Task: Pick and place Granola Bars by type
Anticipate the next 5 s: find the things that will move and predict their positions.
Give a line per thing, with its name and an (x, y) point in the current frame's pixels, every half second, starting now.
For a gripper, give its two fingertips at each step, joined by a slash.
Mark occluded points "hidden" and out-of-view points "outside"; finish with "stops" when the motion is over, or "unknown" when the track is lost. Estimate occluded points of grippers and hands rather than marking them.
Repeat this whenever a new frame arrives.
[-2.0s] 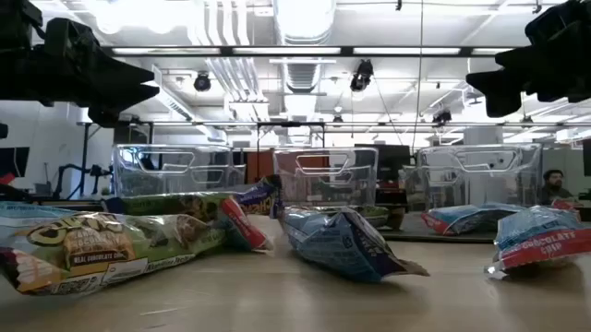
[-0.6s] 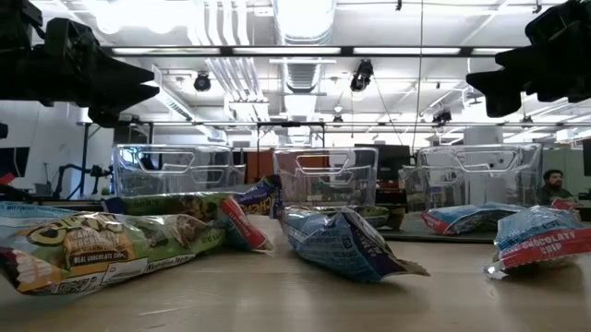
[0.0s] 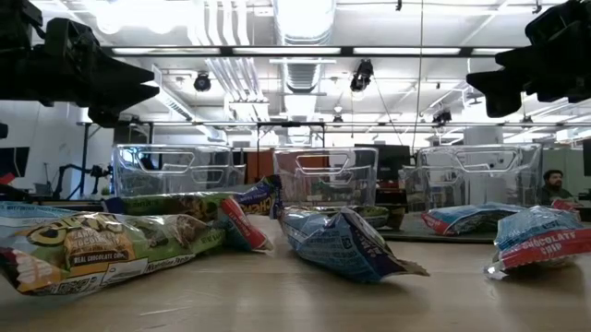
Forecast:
blue and red granola bar: (480, 219) (480, 219) (480, 219) (480, 219) (480, 219) (480, 219) (480, 219) (480, 216) (480, 212) (472, 149) (463, 115)
robot's right gripper: (494, 61)/(468, 79) (475, 67)/(459, 89) (462, 59)/(457, 94) outside/(454, 10) (574, 145)/(577, 156) (521, 169)/(548, 167) (511, 156)/(490, 165) (513, 215)/(472, 205) (508, 222)/(488, 219) (428, 120)/(429, 121) (481, 113)/(485, 114)

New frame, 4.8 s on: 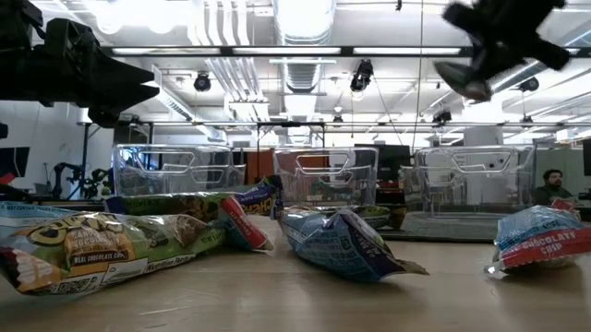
blue and red granola bar: (464, 80) (462, 167) (472, 193) (478, 208) (478, 208) (478, 208) hidden hidden hidden (478, 208) (478, 208)
blue and red chocolaty chip bar: (543, 240) (543, 240) (543, 240) (543, 240) (543, 240) (543, 240) (464, 231) (460, 212) (456, 194) (451, 184) (443, 207)
robot's left gripper: (157, 97)/(154, 86) (157, 97)/(154, 86) (157, 97)/(154, 86) (157, 97)/(154, 86) (157, 97)/(154, 87) (157, 97)/(154, 87) (157, 99)/(153, 89) (157, 99)/(153, 89) (158, 96)/(154, 90) (157, 63)/(153, 41) (160, 59)/(156, 37)
robot's right gripper: (468, 92)/(471, 92) (448, 123)/(462, 130) (473, 60)/(463, 81) (541, 122)/(511, 153) (545, 187)/(480, 189) outside/(490, 232) (532, 246)/(509, 245) (373, 71)/(382, 77) (449, 119)/(458, 120) (431, 160)/(445, 166) (404, 94)/(416, 100)

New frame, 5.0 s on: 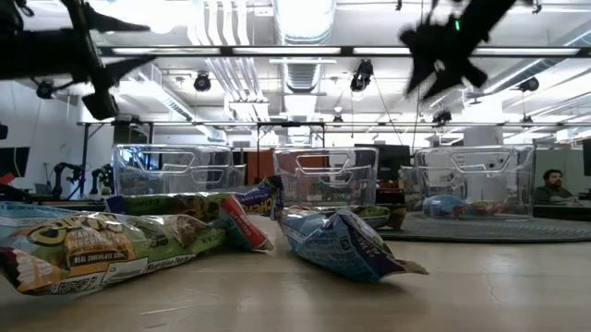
green granola bar: (344, 217) (344, 217) (344, 217) (344, 217) (344, 217) (344, 217) (344, 217) (344, 211) (347, 151) (346, 105) (343, 177)
robot's left gripper: (160, 59)/(156, 37) (200, 48)/(201, 29) (254, 71)/(255, 58) (311, 113)/(314, 101) (347, 169)/(354, 166) (342, 186)/(350, 185) (319, 210)/(328, 212) (311, 225)/(315, 231) (332, 151)/(334, 150) (337, 101)/(339, 99) (330, 153)/(343, 144)
robot's right gripper: (404, 94)/(416, 100) (389, 58)/(400, 69) (402, 72)/(416, 87) (429, 88)/(439, 95) (452, 86)/(456, 90) (470, 104)/(474, 108) (467, 100)/(472, 105) (462, 97)/(468, 103) (459, 94)/(465, 101) (450, 82)/(456, 90) (450, 83)/(457, 90)

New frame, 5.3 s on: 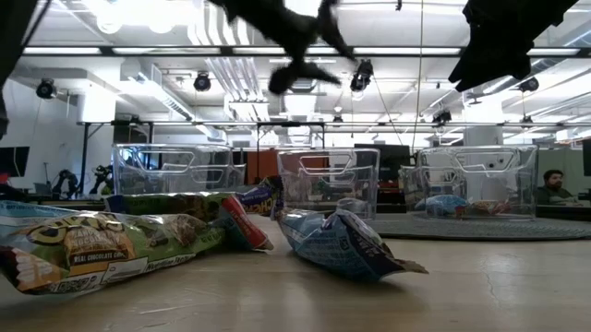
tan granola bar: hidden hidden hidden hidden hidden (299, 103) (318, 163) (331, 204) stops
robot's left gripper: (341, 80)/(354, 62) (210, 132)/(229, 125) (134, 205)/(158, 205) (124, 235)/(146, 235) (226, 142)/(227, 142) (314, 113)/(316, 111) (325, 148)/(339, 141) (270, 89)/(283, 76) (83, 137)/(76, 135) outside outside
robot's right gripper: (450, 83)/(457, 90) (445, 91)/(450, 97) (432, 103)/(437, 108) (431, 105)/(437, 110) (432, 105)/(437, 110) (432, 75)/(437, 84) (447, 72)/(452, 82) (434, 83)/(438, 91) (418, 103)/(420, 109) (412, 104)/(415, 111) (411, 103)/(415, 111)

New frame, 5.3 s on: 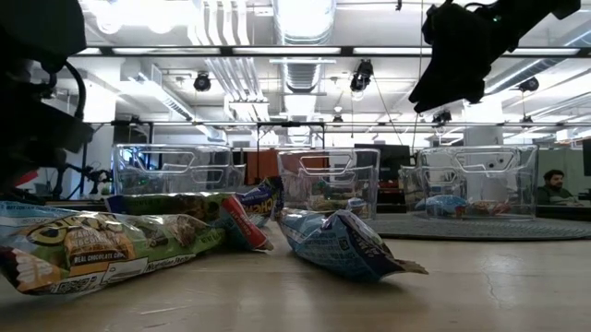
pale blue and tan granola bar: hidden (33, 144) (273, 102) (332, 155) (335, 204) stops
robot's left gripper: outside (79, 146)/(77, 143) (289, 91)/(292, 88) (342, 140)/(344, 137) (325, 142)/(336, 135) (281, 82)/(291, 77) (255, 82)/(268, 77) (224, 91)/(237, 85) (231, 121)/(246, 105) (227, 146)/(247, 133) (213, 179)/(233, 174)
robot's right gripper: (410, 103)/(415, 111) (392, 60)/(398, 71) (400, 22)/(404, 36) (414, 38)/(419, 51) (414, 45)/(419, 57) (404, 73)/(410, 84) (396, 66)/(401, 80) (420, 76)/(424, 89) (423, 80)/(426, 93) stops

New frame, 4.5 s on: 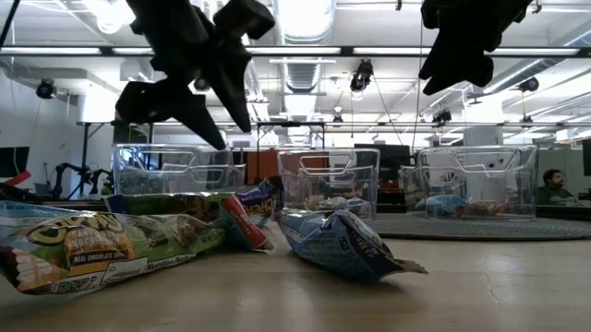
blue and red granola bar: (244, 216) (244, 216) (246, 216) (250, 216) (291, 156) (345, 81) (377, 45) (378, 54) (384, 49) (389, 55) (394, 61)
robot's left gripper: (227, 146)/(247, 133) (213, 179)/(233, 174) (217, 210)/(236, 208) (223, 216)/(238, 217) (281, 139)/(282, 139) (342, 55)/(343, 55) (357, 39)/(357, 38) (351, 56)/(352, 55) (364, 38)/(365, 37) (366, 47)/(366, 46) (373, 55)/(374, 54)
robot's right gripper: (421, 80)/(425, 93) (421, 81)/(425, 94) (420, 82)/(424, 94) (420, 82)/(424, 94) (415, 65)/(415, 80) (419, 35)/(407, 48) (426, 30)/(405, 53) (432, 58)/(415, 74) (416, 51)/(400, 68) (408, 52)/(395, 68) (406, 59)/(397, 72)

